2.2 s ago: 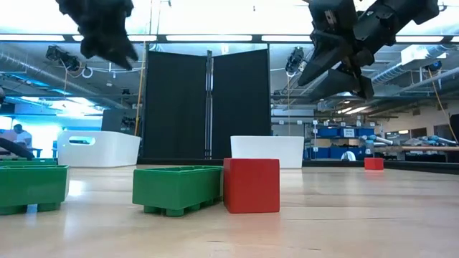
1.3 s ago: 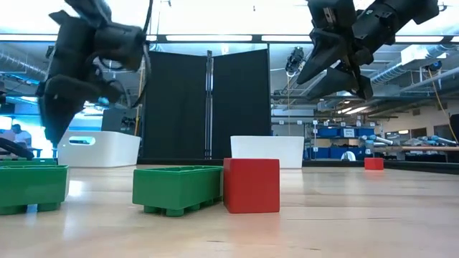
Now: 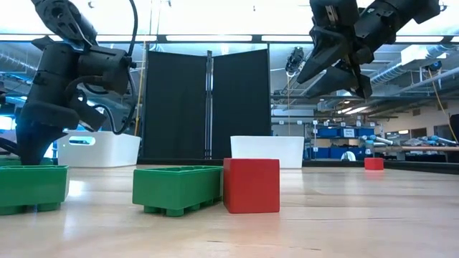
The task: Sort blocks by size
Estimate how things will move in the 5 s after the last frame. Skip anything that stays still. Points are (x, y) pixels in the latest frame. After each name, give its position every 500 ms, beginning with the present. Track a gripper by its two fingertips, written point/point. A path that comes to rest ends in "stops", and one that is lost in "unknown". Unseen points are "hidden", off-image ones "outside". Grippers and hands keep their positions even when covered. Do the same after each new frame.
green toy brick: (26, 170) (64, 143) (159, 97) (232, 97) (252, 127) (253, 138) hidden hidden hidden hidden hidden
robot's left gripper: (29, 172)/(30, 174) (65, 151)/(69, 150) (160, 100)/(167, 96) (236, 98)/(242, 95) (252, 129)/(258, 127) (250, 142)/(257, 141) (250, 142)/(258, 140) (248, 137)/(260, 133) (257, 103)/(265, 96) (241, 78)/(246, 65) (192, 81)/(186, 63)
robot's right gripper: (299, 84)/(307, 98) (325, 101)/(328, 112) (353, 117)/(354, 122) (347, 114)/(351, 121) (341, 113)/(348, 121) (338, 113)/(346, 121) (338, 113)/(346, 121) (336, 112)/(345, 120) (324, 102)/(332, 112) (317, 97)/(327, 110) (309, 96)/(322, 111)

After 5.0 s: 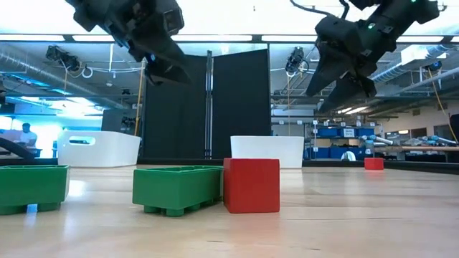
small red cube: (374, 163) (374, 163) (374, 163) (375, 163) (376, 163) (377, 163) (370, 153) (329, 115) (260, 70) (203, 35) (180, 30)
robot's left gripper: (191, 82)/(186, 63) (189, 84)/(183, 62) (190, 70)/(181, 43) (192, 64)/(182, 37) (193, 60)/(182, 32) (189, 55)/(174, 24) (190, 53)/(175, 22) (198, 63)/(195, 40) (200, 52)/(204, 44) (181, 35)/(183, 29) (168, 35)/(168, 31)
robot's right gripper: (308, 97)/(321, 112) (311, 104)/(325, 110) (349, 132)/(364, 133) (360, 155)/(375, 152) (369, 165)/(383, 159) (371, 168)/(382, 163) (371, 162)/(380, 159) (325, 112)/(334, 116) (243, 49)/(248, 62) (191, 15)/(195, 32) (162, 14)/(166, 31)

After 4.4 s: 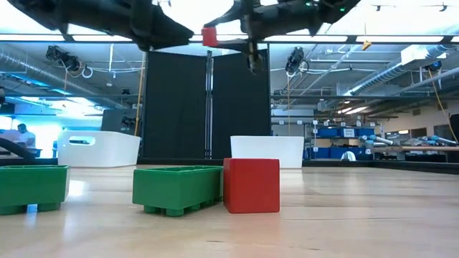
small red cube: (209, 37) (186, 32) (168, 29) (168, 27) (167, 20) (167, 17) (168, 17) (168, 18) (169, 19) stops
robot's left gripper: (190, 41)/(194, 35) (168, 35)/(168, 30) (169, 32)/(168, 29) (169, 27)/(169, 23) (175, 25)/(176, 20) (177, 28)/(177, 24) (177, 27)/(177, 24) (177, 27)/(178, 23) (177, 25)/(178, 19) (178, 21)/(178, 16) (178, 23)/(178, 20)
robot's right gripper: (207, 28)/(210, 44) (165, 10)/(169, 27) (163, 19)/(167, 35) (163, 17)/(166, 33) (161, 8)/(164, 25) (160, 6)/(163, 24) (161, 6)/(164, 26) (161, 9)/(164, 28) stops

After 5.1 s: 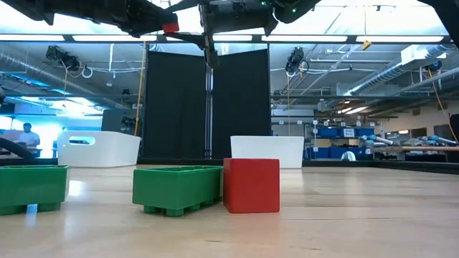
small red cube: (170, 23) (152, 38) (133, 54) (105, 95) (99, 128) hidden hidden hidden hidden hidden hidden
robot's left gripper: (178, 23)/(178, 19) (173, 29)/(174, 26) (137, 54)/(142, 52) (107, 96)/(115, 97) (100, 131)/(109, 132) (100, 143)/(110, 144) (109, 144)/(121, 144) (106, 142)/(124, 142) (122, 95)/(134, 96) (130, 70)/(135, 63) (136, 55)/(140, 34)
robot's right gripper: (161, 10)/(164, 31) (164, 3)/(168, 35) (194, 44)/(207, 70) (220, 52)/(239, 71) (217, 40)/(236, 64) (242, 53)/(263, 71) (312, 71)/(334, 71) (350, 82)/(377, 79) (363, 95)/(402, 98) (369, 96)/(406, 99) (392, 92)/(418, 94)

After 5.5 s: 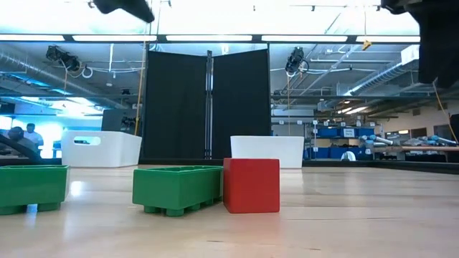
green toy brick: (178, 190) (178, 190) (178, 190) (178, 190) (177, 189) (176, 188) (176, 186) (179, 180) (215, 83) (234, 94) (248, 112)
robot's left gripper: (149, 22)/outside outside outside (199, 44)/outside (169, 151)/(203, 122) (160, 190)/(193, 184) (165, 198)/(188, 201) (166, 189)/(173, 189) (206, 96)/(213, 88) (237, 104)/(242, 100) (254, 111)/(259, 107)
robot's right gripper: (426, 84)/(444, 88) (439, 79)/(455, 84) (437, 77)/(452, 83) (431, 76)/(446, 82) (430, 75)/(445, 82) (429, 74)/(445, 81) (429, 74)/(443, 81) (424, 73)/(438, 80) (422, 71)/(437, 80) (413, 78)/(435, 84) (386, 88)/(412, 89)

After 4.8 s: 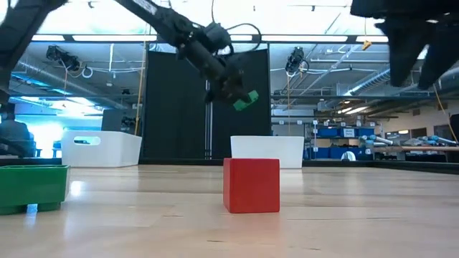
green toy brick: (246, 100) (250, 129) hidden hidden hidden hidden hidden hidden hidden hidden hidden
robot's left gripper: (245, 105)/(250, 100) (248, 131)/(253, 129) (246, 146)/(251, 145) (247, 145)/(253, 143) (248, 142)/(257, 139) (247, 111)/(255, 107) (242, 85)/(250, 76) (188, 30)/(193, 9) outside outside outside
robot's right gripper: (398, 87)/(423, 89) (380, 88)/(408, 89) (377, 88)/(406, 90) (377, 87)/(406, 90) (378, 87)/(408, 90) (379, 87)/(408, 90) (419, 68)/(444, 72) outside outside outside outside

